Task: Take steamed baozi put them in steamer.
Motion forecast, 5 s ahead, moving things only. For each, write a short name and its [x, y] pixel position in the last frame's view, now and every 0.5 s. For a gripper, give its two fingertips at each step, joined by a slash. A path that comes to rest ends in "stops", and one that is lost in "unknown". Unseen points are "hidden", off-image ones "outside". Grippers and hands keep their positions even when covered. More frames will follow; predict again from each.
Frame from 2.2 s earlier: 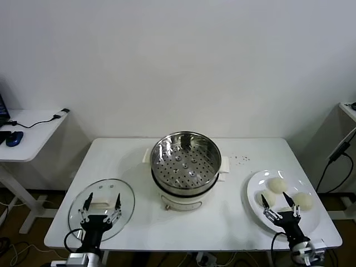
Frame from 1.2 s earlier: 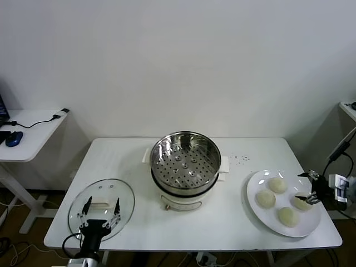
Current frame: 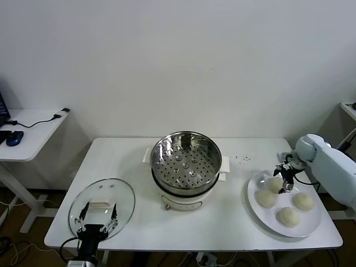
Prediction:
white baozi: [278, 185] [278, 182] [278, 178] [246, 142] [207, 132] [187, 142] [184, 149] stops
robot's left gripper: [88, 203]/[114, 204] [88, 204]/[114, 205] [88, 206]/[114, 207] [89, 208]/[115, 208] [88, 207]/[114, 208] [87, 209]/[113, 209] [88, 210]/[114, 210] [88, 210]/[114, 210] [90, 210]/[116, 210] [91, 210]/[117, 211] [92, 212]/[118, 213]
robot's right gripper: [276, 176]/[281, 193] [278, 179]/[281, 191] [276, 172]/[280, 183] [243, 132]/[254, 140] [196, 128]/[210, 131] [180, 141]/[193, 141] [178, 149]/[194, 150] [176, 146]/[195, 148] [195, 132]/[215, 139] [252, 139]/[262, 158] [273, 177]/[277, 197]

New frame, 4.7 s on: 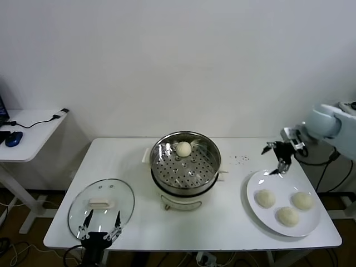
white baozi: [266, 199] [266, 199] [266, 198] [266, 198] [266, 187] [237, 152] [206, 135] [187, 150] [168, 165] stops
robot's right gripper: [265, 156]/[272, 176] [273, 183]/[277, 202] [267, 190]/[270, 209] [266, 193]/[268, 207] [268, 183]/[269, 197] [244, 136]/[246, 148] [196, 128]/[197, 140] [175, 148]/[176, 161] [169, 158]/[170, 173] [174, 151]/[175, 168] [222, 142]/[228, 161]

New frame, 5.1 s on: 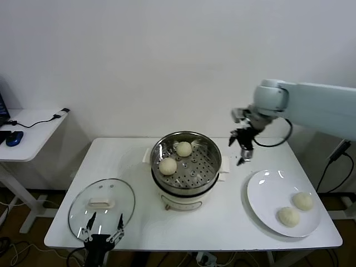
white baozi: [289, 216] [289, 216] [289, 216] [289, 216] [287, 213] [284, 206] [263, 168] [223, 143] [196, 159] [189, 173] [187, 178]
robot's right gripper: [233, 147]/[240, 166] [269, 183]/[276, 205] [291, 202]/[299, 224] [290, 205]/[297, 227] [289, 209]/[295, 226] [287, 206]/[293, 221] [262, 162]/[273, 174] [214, 130]/[230, 135] [186, 158]/[201, 159] [180, 175]/[195, 175] [178, 177]/[199, 177]

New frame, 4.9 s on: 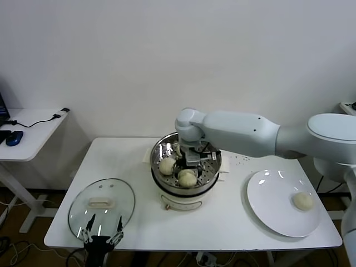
white baozi: [303, 201] [303, 201] [303, 201] [303, 201] [303, 201] [303, 201] [303, 201] [299, 196] [280, 168] [241, 133] [225, 144]
robot's left gripper: [94, 215]/[120, 216] [94, 214]/[119, 216] [97, 212]/[122, 213] [97, 212]/[122, 214] [96, 212]/[122, 214] [96, 213]/[122, 215] [96, 213]/[122, 216] [97, 214]/[123, 216] [101, 214]/[127, 216] [106, 212]/[132, 215] [106, 211]/[131, 214]
robot's right gripper: [178, 177]/[199, 177] [181, 162]/[202, 164] [224, 126]/[237, 143] [278, 158]/[283, 177] [301, 182]/[306, 202] [305, 190]/[311, 210] [305, 194]/[309, 211] [303, 194]/[306, 208] [285, 164]/[287, 177] [238, 125]/[238, 137] [207, 136]/[209, 149]

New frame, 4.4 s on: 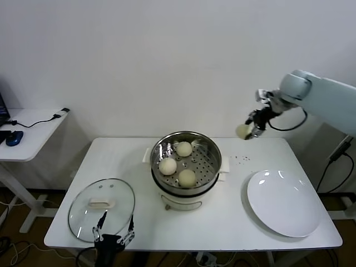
white baozi: [244, 131] [228, 142] [213, 152] [200, 160] stops
robot's left gripper: [105, 212]/[131, 215] [106, 210]/[131, 213] [105, 210]/[130, 213] [104, 212]/[129, 214] [103, 210]/[128, 213] [104, 206]/[129, 208] [102, 206]/[128, 209] [92, 197]/[115, 207] [95, 196]/[103, 211] [96, 191]/[100, 205] [94, 184]/[97, 197]
robot's right gripper: [248, 128]/[248, 140] [209, 132]/[211, 145] [204, 149]/[207, 161] [202, 152]/[206, 169] [203, 143]/[205, 160] [214, 124]/[213, 143] [224, 121]/[213, 139] [246, 133]/[228, 145] [267, 151]/[247, 158] [280, 159]/[258, 164] [281, 165]/[260, 169]

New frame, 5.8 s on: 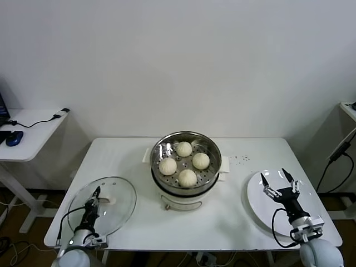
glass lid with white handle: [102, 207] [95, 197] [94, 170] [134, 157] [173, 155] [184, 157] [186, 159] stops
robot's left gripper: [98, 188]/[98, 189] [90, 177]/[91, 179] [81, 148]/[82, 150] [122, 133]/[123, 135] [166, 132]/[166, 134] [180, 134]/[180, 136] [182, 137]/[182, 139] [180, 138]/[180, 140] [180, 139]/[180, 142] [179, 135]/[180, 148] [163, 139]/[169, 156]
robot's right gripper: [283, 169]/[262, 173] [286, 167]/[264, 171] [286, 165]/[265, 169] [288, 165]/[266, 170] [291, 168]/[269, 171] [292, 169]/[270, 172] [292, 169]/[270, 172] [292, 169]/[270, 172] [293, 169]/[271, 172] [294, 169]/[272, 172] [296, 168]/[274, 170]

